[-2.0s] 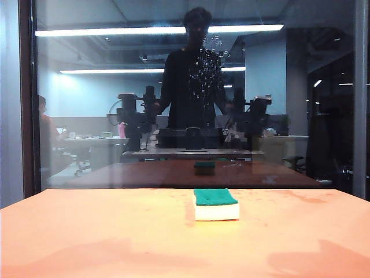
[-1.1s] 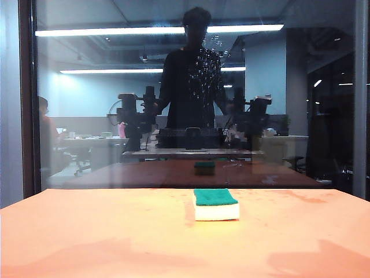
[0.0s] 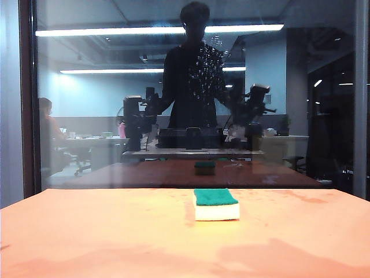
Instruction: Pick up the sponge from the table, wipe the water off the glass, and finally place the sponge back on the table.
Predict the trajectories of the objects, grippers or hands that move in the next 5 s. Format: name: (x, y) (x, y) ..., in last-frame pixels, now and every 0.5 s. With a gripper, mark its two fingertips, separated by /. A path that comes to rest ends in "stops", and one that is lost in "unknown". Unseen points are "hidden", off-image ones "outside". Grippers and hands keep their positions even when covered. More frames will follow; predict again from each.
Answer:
green and yellow sponge: (216, 204) (216, 204) (216, 204) (216, 204) (216, 204) (216, 204) (216, 204) (216, 204) (217, 204) (214, 192) (208, 155)
robot's left gripper: outside/(5, 102) (0, 104)/(5, 102) (1, 109)/(6, 108) (2, 110)/(7, 108) (2, 111)/(7, 110) (3, 111)/(7, 110) (3, 111)/(8, 110) (3, 111)/(8, 110) (3, 111)/(7, 109) (3, 111)/(7, 110) outside/(3, 104)
robot's right gripper: outside (368, 44)/outside (281, 85)/(294, 95) (242, 129)/(266, 148) (215, 155)/(237, 173) (211, 179)/(233, 195) (214, 197)/(238, 211) (213, 198)/(236, 212) (218, 206)/(224, 209) (217, 201)/(219, 202) (209, 153)/(210, 154)

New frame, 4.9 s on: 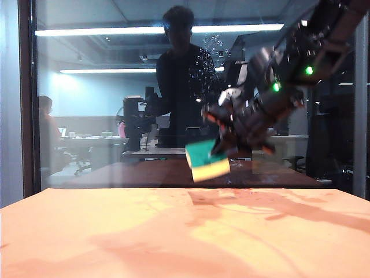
green and yellow sponge: (208, 160) (214, 116) (220, 77) (226, 51) (240, 42) (229, 78) (224, 80) (225, 50) (214, 74) (206, 70) (206, 41)
robot's left gripper: outside/(4, 105) outside/(1, 94) stops
robot's right gripper: (209, 158)/(211, 159) (217, 114)/(219, 115) (220, 71)/(221, 71) (228, 39)/(229, 39) (242, 39)/(244, 39) (230, 85)/(231, 85) (226, 64)/(228, 64) (229, 21)/(231, 21) (217, 91)/(219, 90) (210, 81)/(212, 81) (209, 30)/(210, 30)

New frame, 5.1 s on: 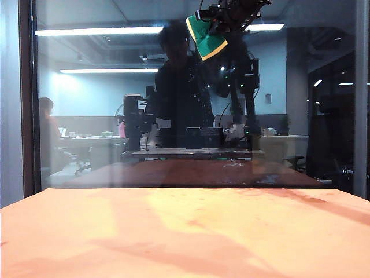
green and yellow sponge: (206, 37) (202, 68) (202, 100) (205, 62) (210, 41) (211, 57) (213, 85) (215, 73) (224, 38) (260, 6) (275, 2)
robot's right gripper: (208, 31)/(209, 31) (201, 80)/(202, 80) (204, 101)/(205, 101) (208, 53)/(209, 53) (212, 36)/(213, 36) (212, 53)/(213, 52) (214, 89)/(215, 89) (215, 68)/(217, 68) (224, 31)/(226, 31) outside outside

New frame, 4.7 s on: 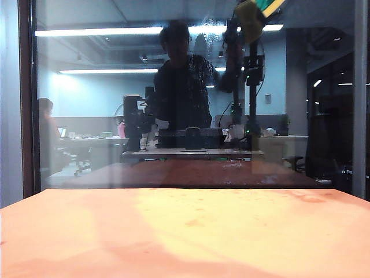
green and yellow sponge: (265, 1) (282, 2) (300, 18) (316, 55) (328, 98) (317, 135) (284, 158) (241, 172) (220, 192) (218, 208) (214, 218)
robot's right gripper: outside (263, 19)/(265, 19) (301, 9)/(303, 9) (321, 44)/(323, 44) (331, 87)/(333, 87) (328, 122)/(331, 123) (291, 154)/(293, 155) (243, 165)/(245, 167) (223, 184)/(225, 185) (215, 179)/(230, 193) (231, 159)/(232, 160)

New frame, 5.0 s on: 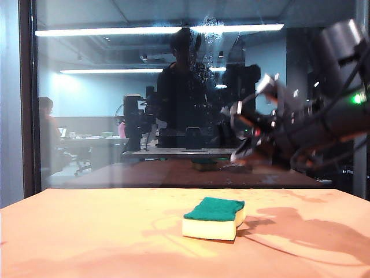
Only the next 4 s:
robot's right gripper: (231, 158)/(232, 159) (280, 126)/(282, 127) (340, 105)/(342, 105) outside outside outside outside outside outside

